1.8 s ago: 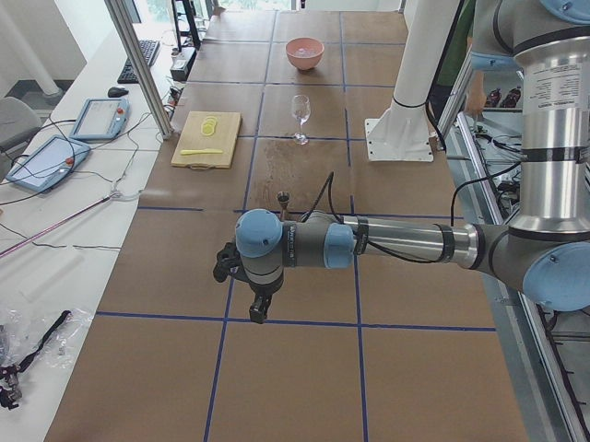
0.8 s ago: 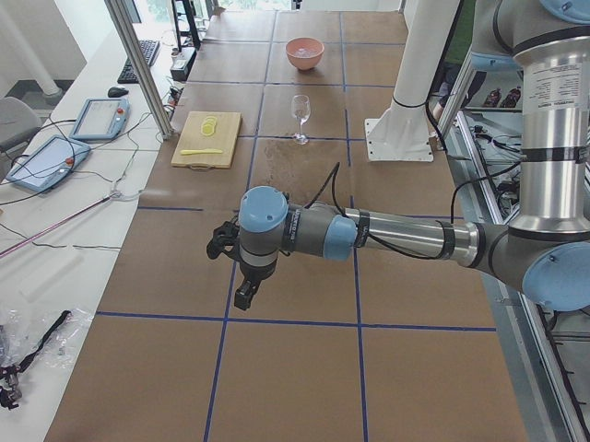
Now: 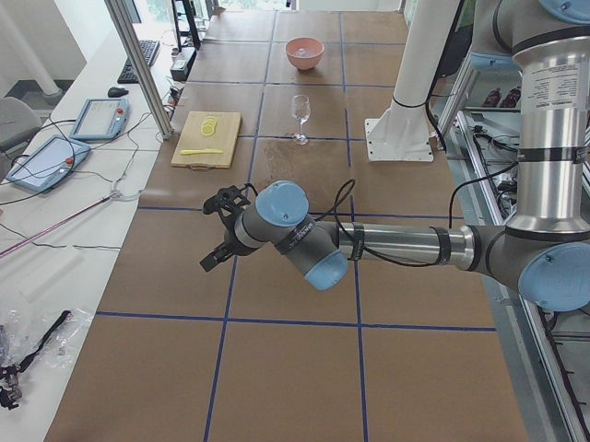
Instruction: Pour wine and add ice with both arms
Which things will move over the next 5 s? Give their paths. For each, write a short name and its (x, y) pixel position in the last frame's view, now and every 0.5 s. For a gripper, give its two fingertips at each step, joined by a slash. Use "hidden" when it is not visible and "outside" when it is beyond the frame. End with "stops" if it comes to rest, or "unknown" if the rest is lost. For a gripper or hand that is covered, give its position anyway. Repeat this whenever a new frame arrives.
robot's left gripper: (209, 264)/(237, 245) (215, 218)/(237, 199) (246, 185)/(258, 164) (257, 181)/(265, 161) (271, 192)/(276, 172) (280, 200)/(283, 181) (280, 211)/(283, 192) (281, 215)/(283, 198) (283, 214)/(286, 200) stops

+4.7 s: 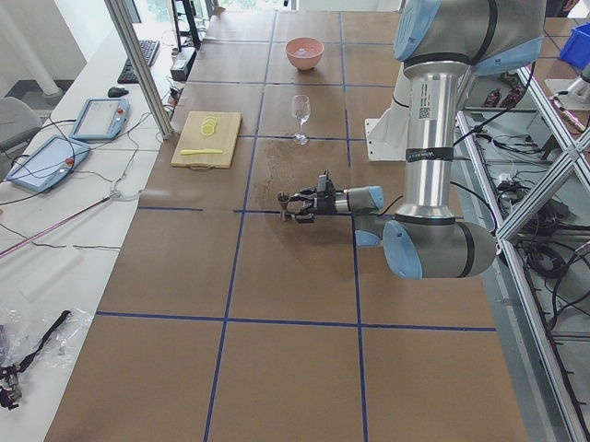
steel jigger: (284, 206) (284, 206) (284, 206) (284, 206) (284, 206) (284, 206) (284, 206) (283, 204) (282, 203) (280, 200) (279, 193)
robot's left gripper: (285, 215)/(288, 200) (286, 216)/(289, 201) (280, 217)/(283, 201) (277, 215)/(280, 200) (278, 212)/(281, 198) (278, 212)/(281, 200) (278, 213)/(281, 201) (278, 212)/(280, 202) (277, 209)/(278, 204) (275, 202)/(276, 196) (274, 198)/(275, 193)

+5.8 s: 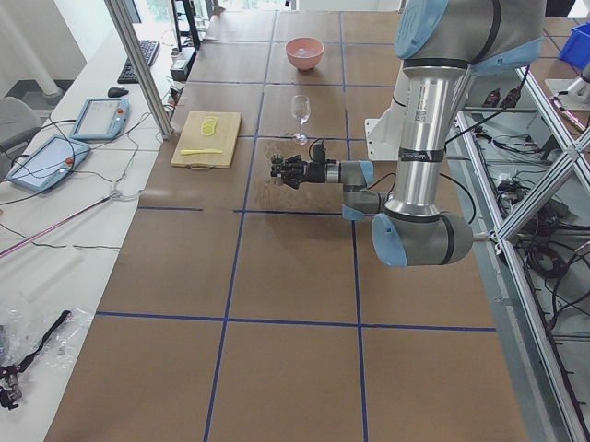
steel jigger: (277, 169) (278, 162) (279, 154) (280, 147) (287, 134) (295, 122) (302, 109) (301, 108) (300, 107) stops
robot's left gripper: (271, 174)/(272, 169) (271, 165)/(272, 160) (273, 158)/(274, 153) (274, 151)/(275, 147) (279, 139)/(280, 135) (294, 123)/(294, 121) (296, 111)/(297, 110) (295, 109)/(296, 109) (294, 110)/(295, 110) (292, 108)/(293, 110) (290, 105)/(291, 108)

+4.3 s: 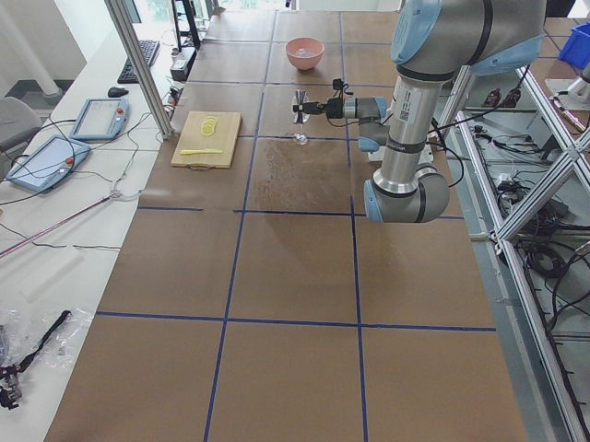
steel jigger: (300, 107) (298, 105) (296, 103) (297, 102) (298, 100) (299, 97) (298, 95) (298, 96) (298, 100) (301, 112) (304, 128)
robot's left gripper: (293, 109)/(294, 110) (291, 106)/(292, 109) (290, 104)/(290, 107) (290, 103)/(290, 107) (291, 102)/(292, 106) (292, 96)/(293, 100) (293, 94)/(294, 99) (293, 97)/(293, 101) (291, 99)/(292, 102) (293, 112)/(295, 113) (295, 131)/(297, 130)

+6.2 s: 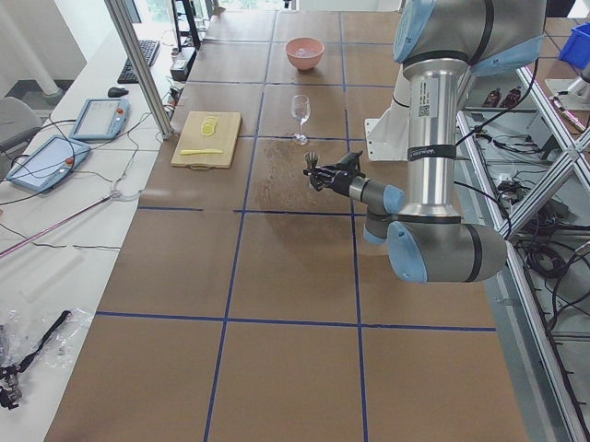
steel jigger: (312, 169) (299, 177) (287, 184) (282, 188) (282, 195) (282, 199) (281, 202) stops
robot's left gripper: (304, 170)/(307, 168) (299, 182)/(302, 179) (282, 187)/(285, 183) (278, 192)/(281, 188) (278, 199)/(281, 195) (277, 205)/(279, 201) (277, 206)/(279, 202) (277, 207)/(279, 203) (277, 207)/(279, 203) (277, 207)/(279, 203) (274, 212)/(279, 203)

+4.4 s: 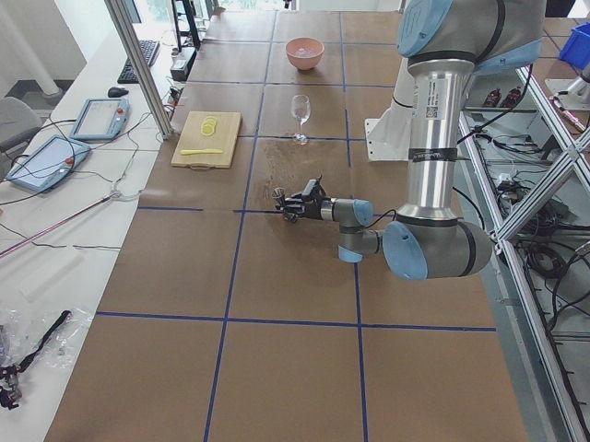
robot's left gripper: (277, 207)/(279, 203) (275, 211)/(279, 204) (274, 214)/(279, 203) (275, 215)/(284, 198) (276, 210)/(285, 192) (274, 196)/(284, 179) (268, 186)/(279, 170) (231, 191)/(248, 179) (184, 213)/(205, 202) (175, 267)/(196, 246) (220, 304)/(233, 274)

